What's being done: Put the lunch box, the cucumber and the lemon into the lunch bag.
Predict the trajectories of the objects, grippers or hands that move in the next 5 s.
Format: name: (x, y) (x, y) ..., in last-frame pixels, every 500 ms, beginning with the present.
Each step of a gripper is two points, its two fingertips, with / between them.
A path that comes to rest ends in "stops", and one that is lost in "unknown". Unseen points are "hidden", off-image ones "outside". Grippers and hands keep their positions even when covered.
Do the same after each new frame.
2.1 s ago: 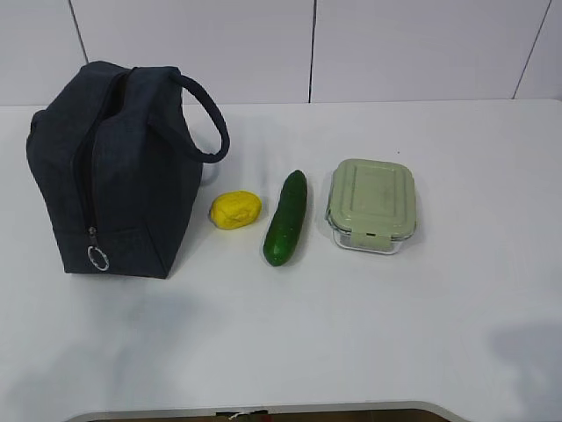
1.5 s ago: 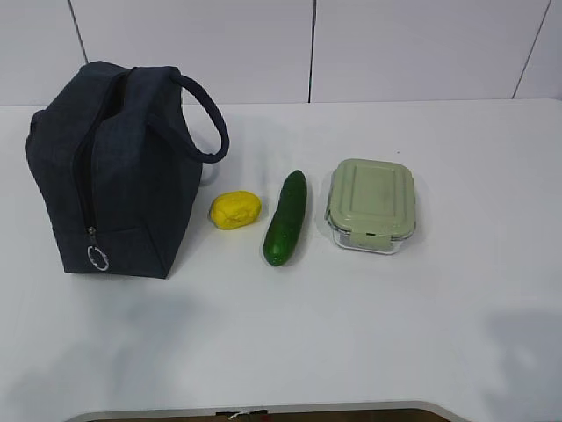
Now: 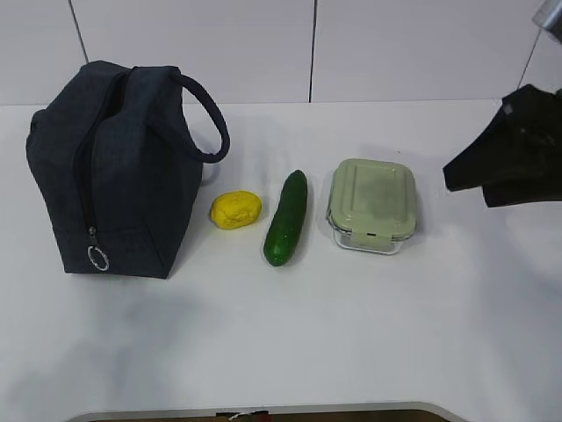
green-lidded lunch box: (371, 206) (371, 206) (371, 206) (371, 206) (371, 206) (371, 206) (370, 205) (366, 204) (364, 204) (363, 203) (360, 198)
robot's right gripper: (451, 184)/(485, 196) (479, 164)/(499, 190) (475, 152)/(502, 181) (444, 157)/(464, 189) (404, 189)/(428, 214) (395, 187)/(416, 214) (379, 193)/(399, 220) (381, 196)/(395, 216) (380, 195)/(394, 214) (381, 196)/(393, 213) (377, 192)/(388, 210)

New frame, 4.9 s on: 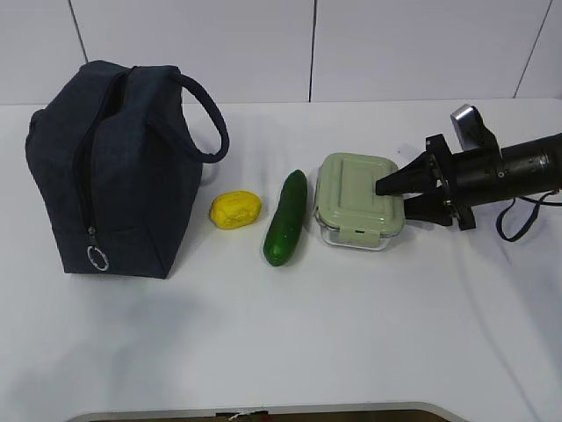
navy lunch bag: (118, 171) (118, 171) (118, 171) (118, 171) (118, 171) (118, 171) (122, 171) (132, 170) (138, 162) (145, 154) (164, 168)
green-lidded lunch box: (359, 200) (360, 188) (336, 157) (309, 117) (280, 71) (249, 44) (218, 53) (201, 66) (197, 93) (192, 120) (204, 137)
robot's left gripper: outside outside outside outside outside (30, 104)/(55, 96) (61, 128)/(65, 127) (111, 112)/(112, 112) (128, 66)/(129, 65) (152, 61)/(153, 60) (165, 83)/(166, 82)
robot's right gripper: (377, 192)/(388, 210) (379, 181)/(390, 200) (369, 140)/(381, 161) (323, 128)/(335, 151) (315, 72)/(324, 100) (277, 20)/(288, 51) (239, 36)/(253, 66) (232, 48)/(248, 74) (235, 102)/(250, 123) (203, 111)/(220, 132) (212, 127)/(231, 143)

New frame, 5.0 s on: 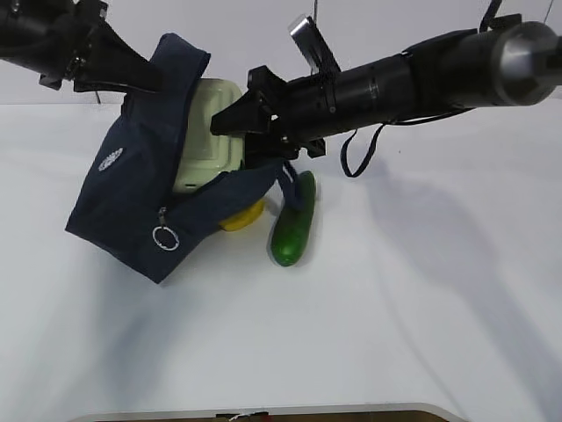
navy lunch bag: (165, 169) (153, 169) (158, 171) (156, 172) (157, 172) (158, 172) (158, 172) (160, 173) (161, 173) (162, 176) (143, 170)
green-lidded lunch box: (205, 138) (186, 168) (185, 160) (187, 171) (185, 177) (183, 183) (183, 187) (184, 188) (187, 188) (186, 192) (171, 187)
green cucumber: (294, 219) (310, 224) (310, 224) (313, 225) (313, 225) (312, 224) (309, 222) stops
yellow lemon: (239, 211) (245, 210) (247, 210) (248, 210) (254, 211) (260, 212) (271, 211) stops
robot's left gripper: (166, 85)/(167, 84) (168, 89)/(169, 88) (169, 95)/(169, 94) (171, 102)/(172, 101) (171, 104)/(172, 103) (171, 105)/(172, 104) (172, 106)/(173, 105) (172, 109)/(173, 108) (173, 109)/(174, 108) (171, 104)/(171, 103) (104, 99)/(105, 98)
robot's right gripper: (213, 130)/(232, 145) (195, 167)/(215, 182) (196, 154)/(215, 171) (198, 165)/(217, 182) (203, 172)/(223, 189) (198, 166)/(219, 187) (189, 171)/(210, 190) (220, 174)/(236, 190) (266, 176)/(288, 181) (326, 186)/(353, 184) (342, 186)/(372, 186)

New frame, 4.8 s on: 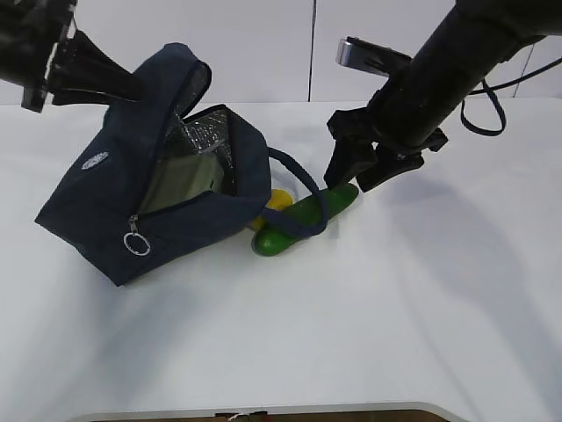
navy lunch bag: (153, 171) (133, 169) (131, 170) (130, 172) stops
green-lidded lunch box: (177, 189) (166, 185) (163, 185) (161, 185) stops
green cucumber: (305, 220) (306, 220) (306, 220) (306, 220) (306, 220) (303, 221) (300, 221) (300, 221) (302, 220) (300, 200) (262, 134)
robot's left gripper: (142, 96)/(143, 95) (90, 122)/(91, 121) (84, 129)/(85, 128) (75, 141)/(76, 140) stops
robot's right gripper: (329, 187)/(357, 186) (340, 173)/(371, 175) (311, 179)/(347, 188) (311, 194)/(347, 207) (308, 195)/(343, 209) (302, 200)/(336, 216) (299, 197)/(332, 209) (290, 202)/(323, 215) (294, 207)/(316, 215) (293, 196)/(316, 200) (250, 111)/(273, 119)

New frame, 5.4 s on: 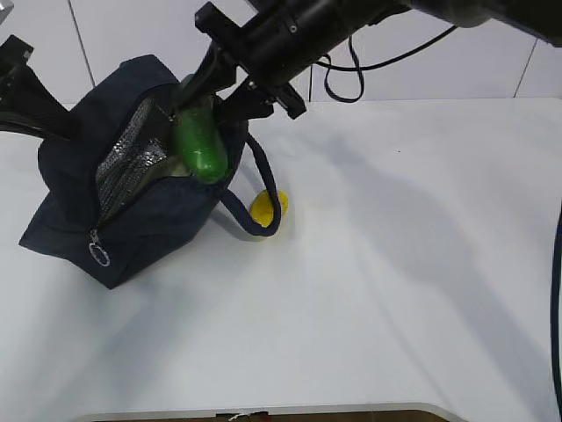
navy lunch bag: (130, 173) (131, 171) (128, 172) (122, 173) (116, 175) (101, 178) (87, 181) stops
green-lidded lunch box: (160, 185) (162, 185) (158, 185) (151, 186) (144, 187) hidden hidden hidden hidden hidden hidden
green cucumber: (198, 132) (175, 136) hidden hidden hidden hidden hidden hidden hidden hidden hidden
yellow lemon: (268, 210) (268, 210) (268, 210) (268, 210) (268, 210) (268, 210) (268, 210) (269, 211) (273, 213) (275, 217) (267, 197)
robot's left gripper: (79, 136)/(80, 135) (84, 130)/(85, 129) (84, 130)/(85, 130) (78, 137)/(79, 136) (63, 150)/(65, 150) (34, 160)/(35, 159) (4, 164)/(5, 164) stops
robot's right gripper: (185, 109)/(208, 124) (164, 122)/(184, 138) (143, 104)/(176, 127) (140, 129)/(173, 146) (159, 138)/(193, 145) (204, 141)/(240, 143) (241, 161)/(279, 157) (249, 196)/(287, 196) (247, 201)/(284, 203) (255, 209)/(288, 209) (260, 208)/(285, 207)

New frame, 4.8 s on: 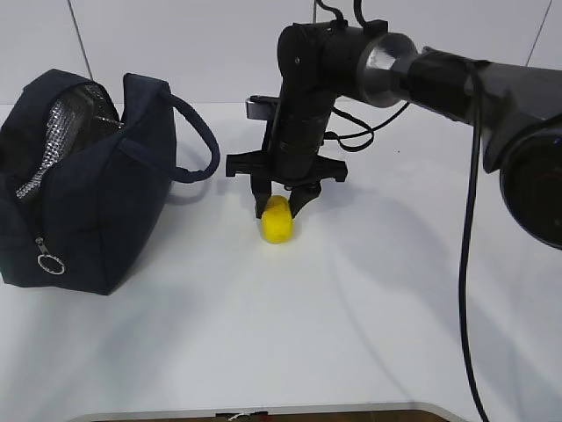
yellow lemon: (277, 220) (256, 173) (200, 156) (144, 139) (101, 126) hidden hidden hidden hidden hidden hidden
robot's right gripper: (262, 214)/(288, 213) (243, 170)/(268, 170) (187, 55)/(216, 64) (92, 76)/(123, 89) (79, 107)/(121, 124) (49, 101)/(99, 122) (63, 79)/(116, 91) (101, 80)/(155, 81) (134, 84)/(185, 81) (136, 111)/(185, 106) (136, 118)/(184, 113)

